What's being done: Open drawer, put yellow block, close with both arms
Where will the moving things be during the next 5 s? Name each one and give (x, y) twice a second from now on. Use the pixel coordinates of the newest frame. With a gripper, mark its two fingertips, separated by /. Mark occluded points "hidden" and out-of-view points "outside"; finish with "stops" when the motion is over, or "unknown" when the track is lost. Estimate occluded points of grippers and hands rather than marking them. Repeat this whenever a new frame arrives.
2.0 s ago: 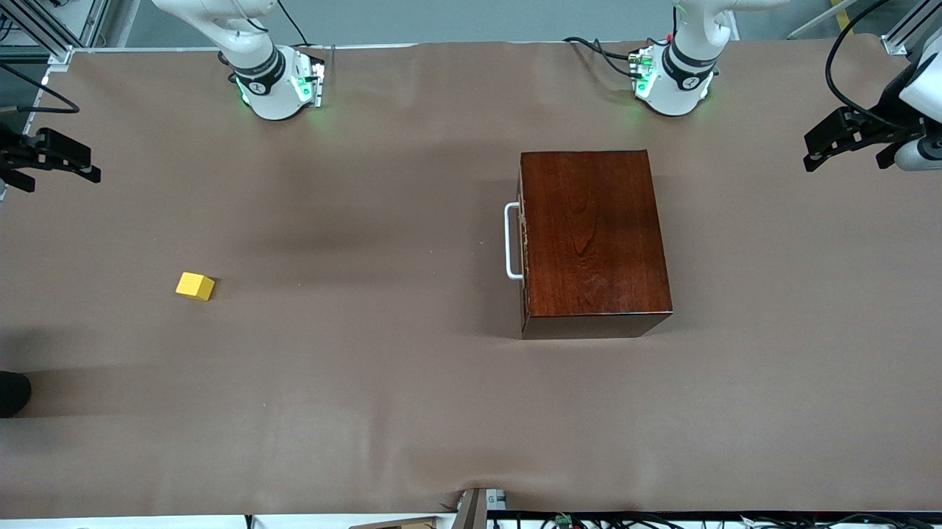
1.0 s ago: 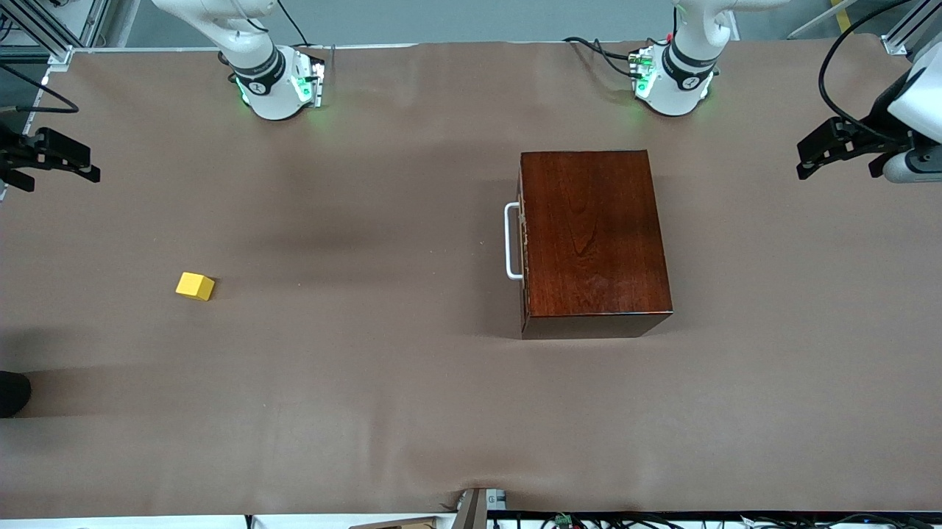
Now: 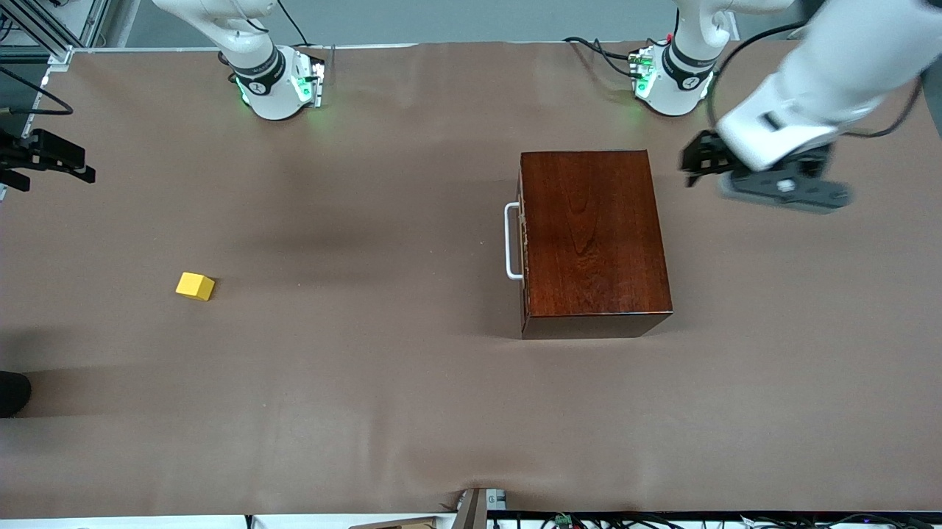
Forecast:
wooden drawer with white handle: (581, 242) (581, 242) (581, 242) (581, 242) (581, 242) (581, 242) (579, 242) (568, 242) (552, 242) (537, 242) (529, 242)
robot's left gripper: (687, 183)/(750, 194) (546, 202)/(602, 206) (477, 220)/(527, 218) (460, 230)/(505, 225) (466, 239)/(507, 233) (474, 247)/(513, 241) (471, 251)/(509, 245) (452, 255)/(491, 246) (438, 257)/(478, 246) (425, 259)/(464, 245) (416, 259)/(456, 245)
robot's right gripper: (31, 185)/(92, 177) (33, 186)/(93, 179) (32, 187)/(93, 180) (36, 191)/(96, 183) (53, 217)/(110, 209) (61, 241)/(116, 235) (79, 263)/(129, 258) (96, 288)/(144, 284) (115, 303)/(159, 300) (137, 295)/(178, 296) (155, 293)/(193, 295)

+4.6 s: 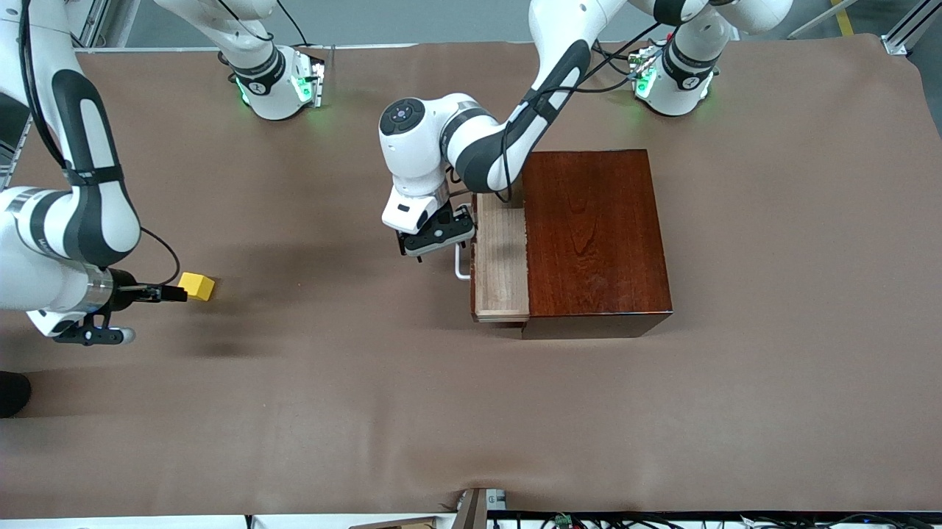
yellow block: (196, 287) (196, 287) (196, 287) (196, 287) (194, 287) (196, 285) (202, 280) (225, 268) (261, 260) (311, 244) (376, 215)
robot's left gripper: (420, 258)/(460, 245) (416, 259)/(455, 245) (410, 260)/(449, 245) (409, 258)/(448, 242) (415, 228)/(454, 210) (470, 194)/(516, 169) (567, 189)/(620, 158) (665, 197)/(723, 166) (770, 200)/(837, 180) (832, 181)/(902, 168) (833, 173)/(904, 163)
robot's right gripper: (141, 295)/(182, 296) (156, 292)/(194, 295) (162, 289)/(199, 293) (167, 284)/(198, 288) (174, 285)/(195, 288) (176, 284)/(197, 286) (179, 281)/(202, 285) (201, 266)/(224, 272) (238, 256)/(260, 266) (291, 237)/(311, 252) (359, 204)/(377, 224)

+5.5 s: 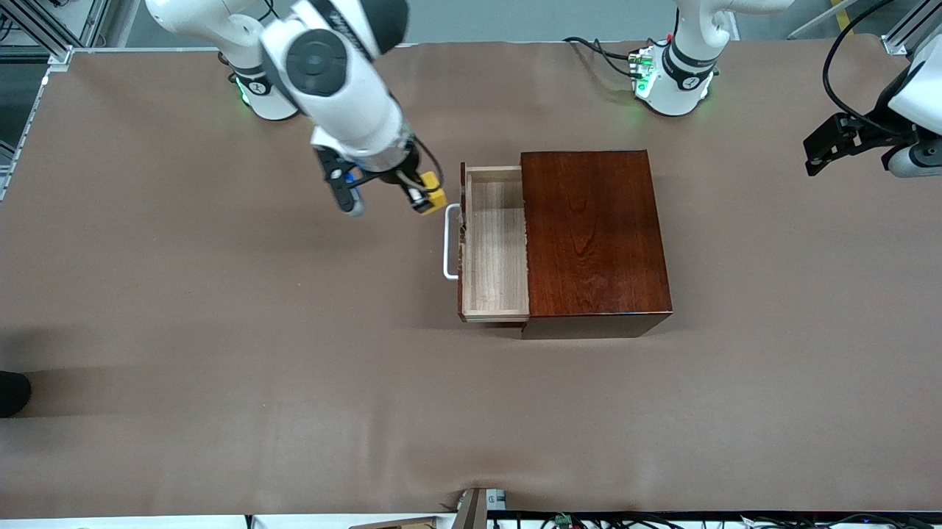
yellow block: (428, 194) (448, 203) (468, 211) (488, 220) (492, 228) stops
robot's left gripper: (812, 171)/(883, 165) (800, 169)/(871, 166) (800, 169)/(870, 166) (782, 168)/(852, 167) (779, 168)/(849, 167) (799, 166)/(869, 163) (801, 165)/(871, 161) stops
robot's right gripper: (415, 180)/(427, 204) (454, 190)/(460, 215) (472, 203)/(474, 229) (483, 208)/(485, 233) (485, 215)/(487, 239) (492, 219)/(495, 242) (485, 212)/(490, 252) (461, 218)/(465, 263) (418, 218)/(426, 267) (358, 216)/(373, 266) (279, 211)/(305, 257)

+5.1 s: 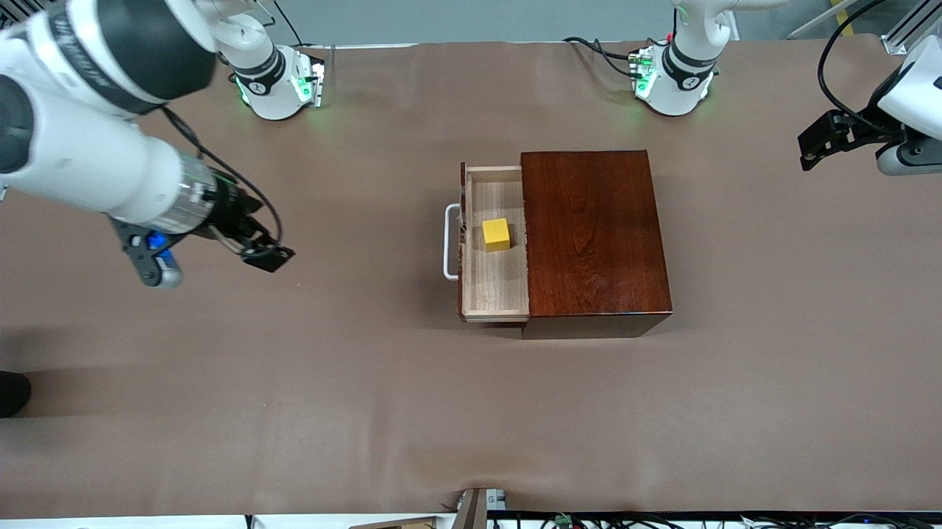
wooden drawer with white handle: (521, 242) (521, 242) (521, 242) (521, 242) (521, 242) (521, 242) (521, 242) (521, 242) (521, 242) (525, 242) (542, 242)
robot's left gripper: (807, 165)/(877, 160) (807, 168)/(876, 163) (774, 181)/(842, 178) (650, 195)/(710, 190) (528, 200)/(580, 188) (460, 236)/(502, 213) (379, 239)/(412, 214) (386, 262)/(411, 235) (411, 271)/(432, 241) (419, 266)/(438, 234) (442, 270)/(458, 235)
robot's right gripper: (259, 209)/(288, 254) (193, 208)/(236, 238) (116, 215)/(172, 226) (60, 221)/(123, 219) (27, 210)/(92, 207) (37, 190)/(98, 186) (29, 192)/(92, 188) (26, 192)/(89, 188) stops

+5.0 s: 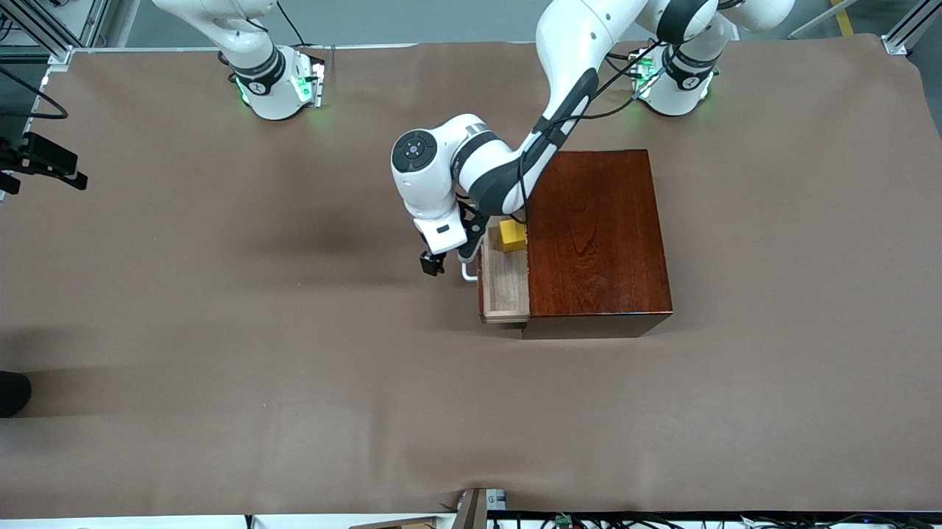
wooden drawer with white handle: (540, 242) (573, 242) (581, 242) stops
robot's left gripper: (441, 270)/(457, 235) (480, 266)/(493, 229) (492, 267)/(503, 230) (482, 267)/(501, 231) (525, 267)/(556, 229) (648, 258)/(693, 221) (767, 247)/(825, 219) (804, 214)/(866, 193) (823, 198)/(892, 190) (824, 182)/(894, 180) (817, 170)/(884, 170)

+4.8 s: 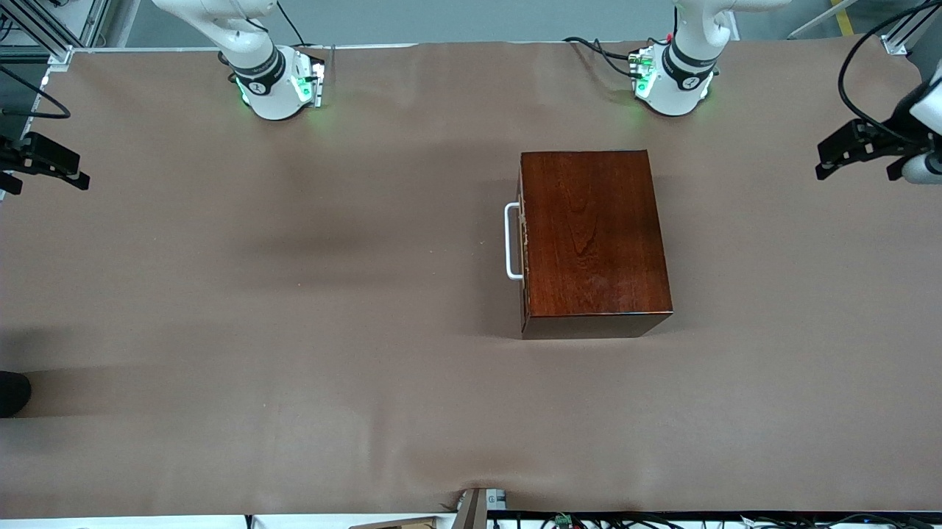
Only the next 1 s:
robot's left gripper: (821, 175)/(888, 175) (818, 161)/(885, 160) (809, 162)/(872, 157)

